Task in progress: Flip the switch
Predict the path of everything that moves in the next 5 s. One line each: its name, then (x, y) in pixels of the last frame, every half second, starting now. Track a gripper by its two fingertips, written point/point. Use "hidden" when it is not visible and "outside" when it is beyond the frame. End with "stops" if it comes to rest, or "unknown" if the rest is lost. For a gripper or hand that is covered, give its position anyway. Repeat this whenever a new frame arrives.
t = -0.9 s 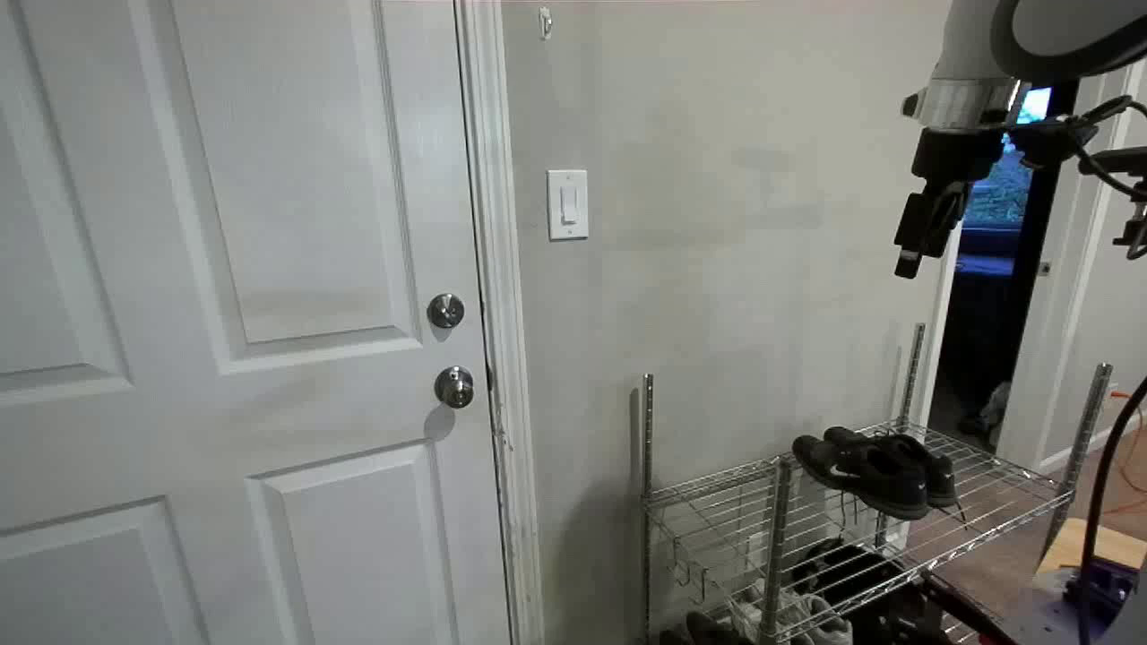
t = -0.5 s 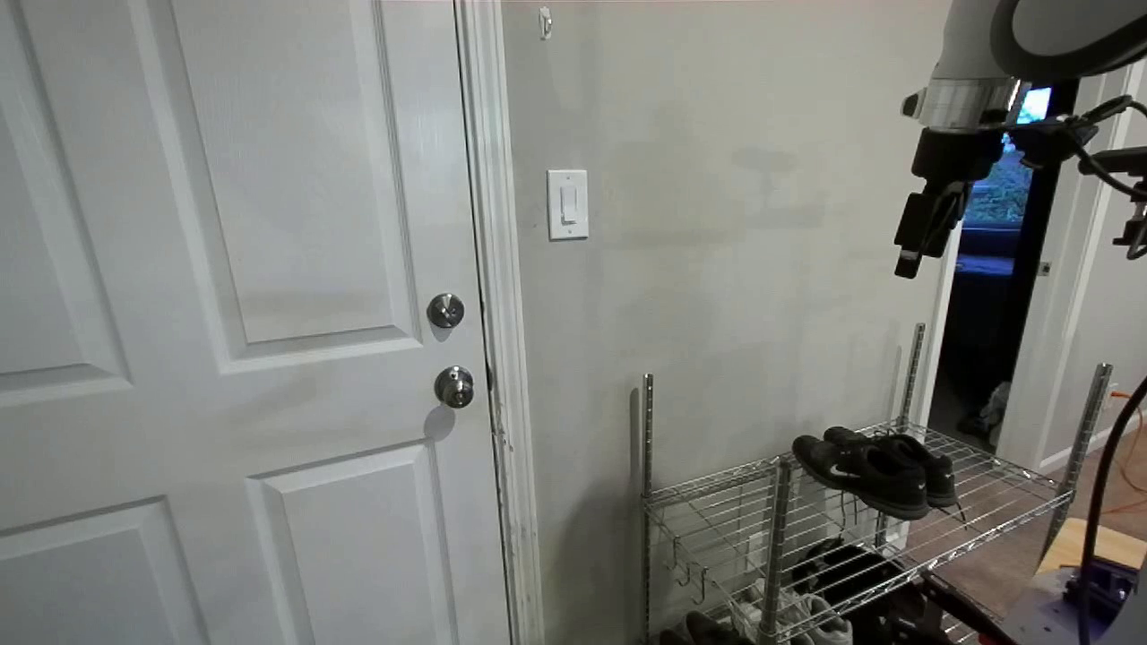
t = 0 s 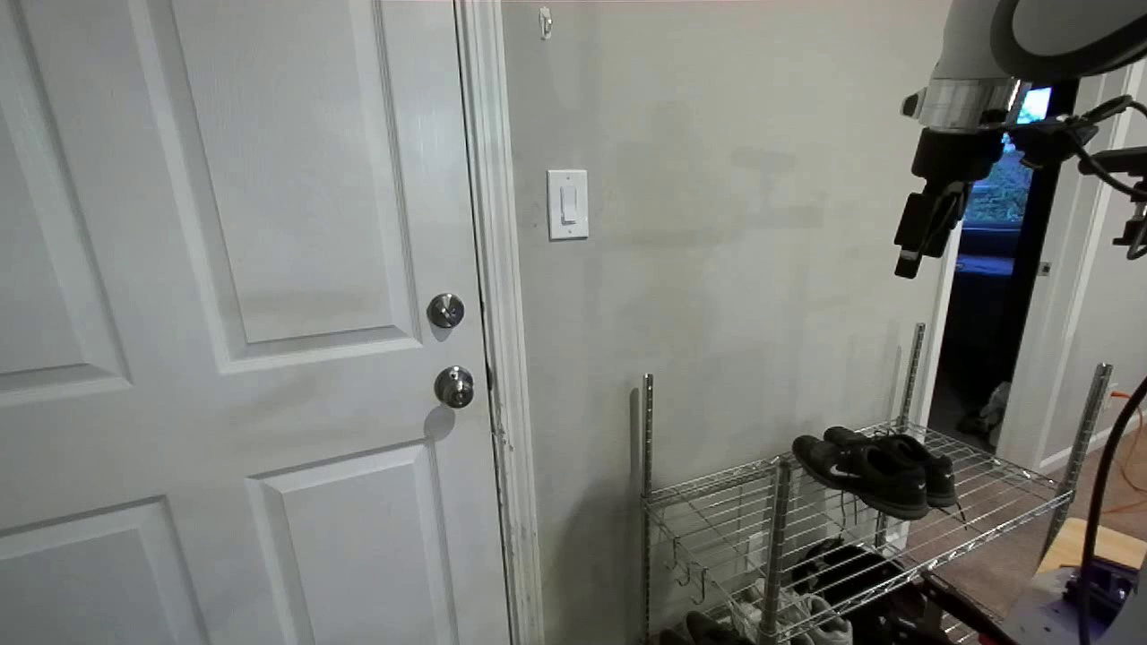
gripper: (933, 256)/(906, 276) (928, 256)/(901, 275) (829, 271)/(812, 289) (748, 279)/(742, 287) (710, 266)/(710, 267) (668, 243)/(667, 244) (640, 223)/(639, 224) (617, 213)/(616, 214) (587, 219)/(586, 220) (575, 222)/(574, 223) (572, 216)/(571, 217)

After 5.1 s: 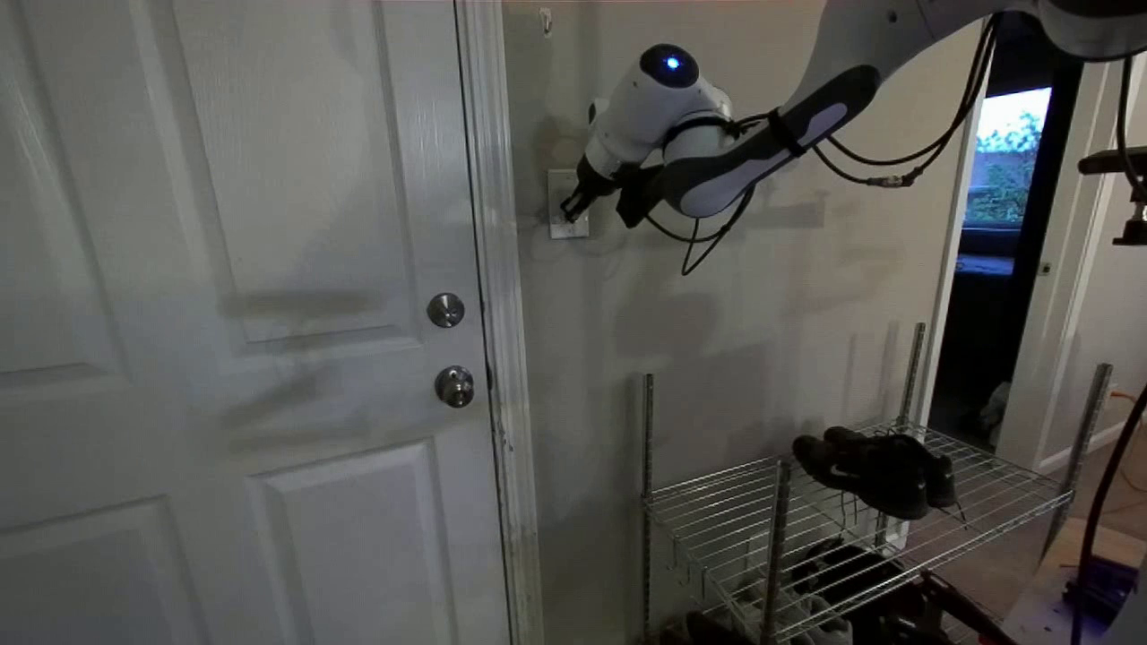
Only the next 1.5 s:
gripper: (572, 216)/(571, 217) (576, 226)/(575, 227) (609, 228)/(608, 229) (614, 228)/(613, 229)

